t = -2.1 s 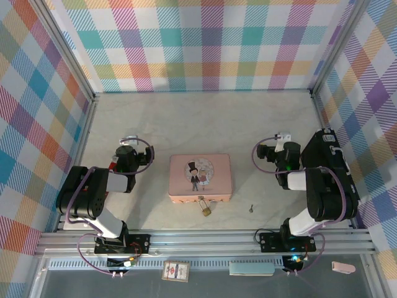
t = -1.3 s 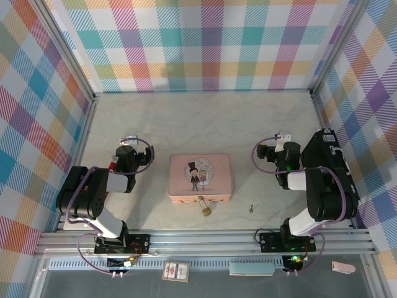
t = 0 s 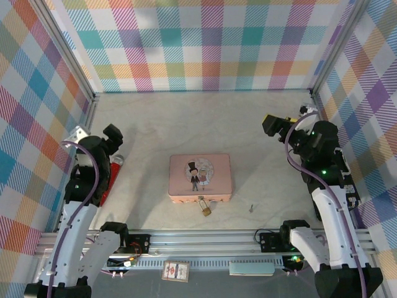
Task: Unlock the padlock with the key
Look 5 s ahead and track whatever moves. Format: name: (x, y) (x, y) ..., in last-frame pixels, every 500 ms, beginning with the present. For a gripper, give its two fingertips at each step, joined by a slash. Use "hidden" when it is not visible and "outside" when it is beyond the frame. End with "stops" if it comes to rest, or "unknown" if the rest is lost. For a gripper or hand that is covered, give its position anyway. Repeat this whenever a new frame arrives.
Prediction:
pink tin box: (200, 178) (200, 178) (200, 178) (200, 178) (200, 178) (200, 170) (201, 155) (202, 142) stops
brass padlock: (205, 209) (205, 209) (205, 209) (205, 209) (205, 209) (202, 200) (201, 185) (203, 169) stops
robot's left gripper: (90, 145)/(110, 128) (127, 159)/(147, 149) (131, 169)/(153, 161) (119, 170)/(142, 162) (117, 171)/(140, 163) (118, 172)/(140, 164) (118, 172)/(141, 164) (122, 172)/(145, 164) (130, 169)/(152, 162) (134, 167)/(156, 161) (134, 168)/(156, 161)
robot's right gripper: (267, 115)/(285, 119) (233, 151)/(252, 153) (207, 200)/(230, 200) (189, 203)/(214, 205) (190, 198)/(214, 200) (186, 189)/(209, 191) (193, 173)/(215, 172) (193, 155)/(215, 154) (220, 176)/(241, 177) (246, 205)/(257, 208) (247, 211)/(253, 212)

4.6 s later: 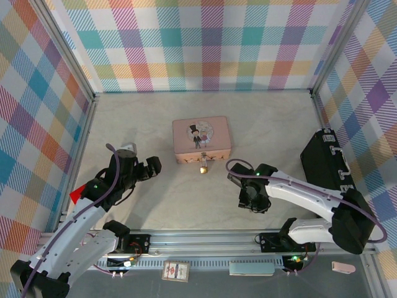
small metal key: (251, 209) hidden hidden hidden (197, 167) (190, 165) (181, 163) (178, 162) (177, 162) hidden hidden
robot's left gripper: (134, 168)/(155, 161) (134, 168)/(156, 162) (134, 168)/(156, 162) (138, 168)/(159, 162) (152, 158)/(169, 155) (168, 152)/(178, 151) (175, 154)/(182, 153) (174, 156)/(178, 156) (176, 157)/(177, 157) (174, 155)/(174, 155) (155, 160)/(155, 159)
robot's right gripper: (246, 206)/(256, 209) (247, 211)/(252, 212) (248, 211)/(250, 212) (237, 200)/(237, 200) (202, 174)/(202, 174) (184, 170)/(184, 170) (181, 168)/(181, 168) (179, 167)/(179, 167) (178, 168)/(179, 167) (178, 166)/(180, 164) (173, 174)/(177, 165)

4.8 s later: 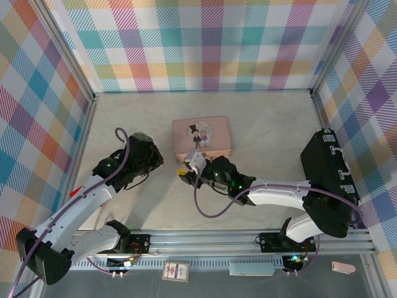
small metal key: hidden hidden hidden (162, 165) (161, 165) (160, 165) (163, 162) (188, 159) (203, 159) (208, 162) (210, 164)
robot's left gripper: (159, 157)/(159, 157) (154, 160)/(154, 160) (156, 161)/(156, 161) (155, 162)/(155, 162) (155, 162)/(155, 162) (154, 161)/(154, 161) (153, 161)/(157, 158) (137, 152)/(153, 148) (156, 159)/(173, 159) (166, 161)/(181, 161) (183, 163)/(194, 162)
robot's right gripper: (178, 170)/(183, 162) (168, 175)/(172, 166) (163, 171)/(167, 165) (160, 171)/(163, 165) (159, 168)/(161, 164) (160, 167)/(161, 165) (162, 165)/(162, 165) (191, 155)/(191, 155) (213, 163)/(213, 162) (214, 164)/(214, 164) (208, 170)/(208, 170)

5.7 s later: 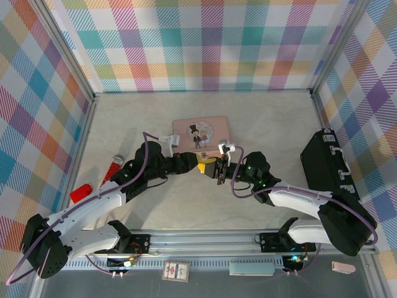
small metal key: (198, 162) (198, 161) (197, 161) (197, 159) (199, 155) (202, 151) (204, 147) (203, 146) (198, 147) (193, 148) (192, 147)
robot's left gripper: (194, 159)/(200, 158) (197, 158)/(199, 157) (198, 156)/(198, 156) (194, 154)/(194, 154) (188, 153)/(189, 153) (186, 153)/(186, 153) (181, 149)/(181, 149) (181, 144)/(182, 144) (187, 141)/(187, 141) stops
robot's right gripper: (199, 164)/(199, 164) (198, 164)/(198, 164) (198, 164)/(198, 164) (197, 164)/(200, 161) (198, 158)/(201, 156) (198, 154)/(202, 152) (203, 150)/(209, 150) (203, 150)/(208, 150) (198, 148)/(202, 149) (194, 148)/(196, 148) (194, 147)/(195, 146)

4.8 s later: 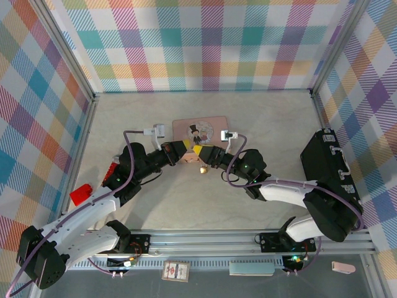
small metal key: (192, 147) (191, 147) (193, 149) (200, 152) (209, 160) (217, 167) (222, 173) (225, 176) (225, 177) (223, 178) (220, 182)
robot's left gripper: (189, 142)/(189, 142) (191, 142)/(191, 142) (192, 141)/(192, 141) (187, 145)/(194, 144) (178, 161)/(187, 160) (189, 170)/(200, 169) (196, 169)/(207, 169) (201, 166)/(207, 166) (205, 166)/(207, 166) stops
robot's right gripper: (195, 147)/(196, 147) (193, 146)/(194, 146) (193, 147)/(193, 147) (201, 150)/(201, 150) (212, 161)/(212, 161) (220, 169)/(220, 169) (225, 175)/(225, 175) (227, 176)/(227, 176) (227, 178)/(227, 178) (226, 181)/(226, 181) (222, 184)/(222, 184)

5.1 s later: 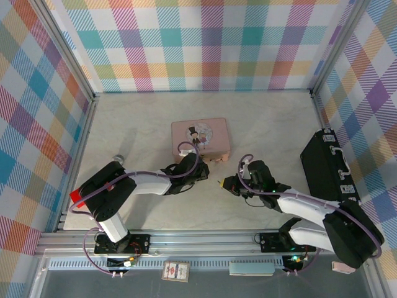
small metal key: (220, 183) (215, 182) (213, 179) (213, 178) (212, 177) (212, 176) (212, 175) (212, 174) (213, 172) stops
robot's right gripper: (222, 184)/(222, 184) (216, 183)/(217, 183) (215, 180)/(215, 180) (214, 178)/(214, 178) (213, 177)/(213, 177) (213, 176)/(213, 176) (213, 175)/(213, 175) (214, 173)/(214, 173) (214, 171)/(214, 171) stops

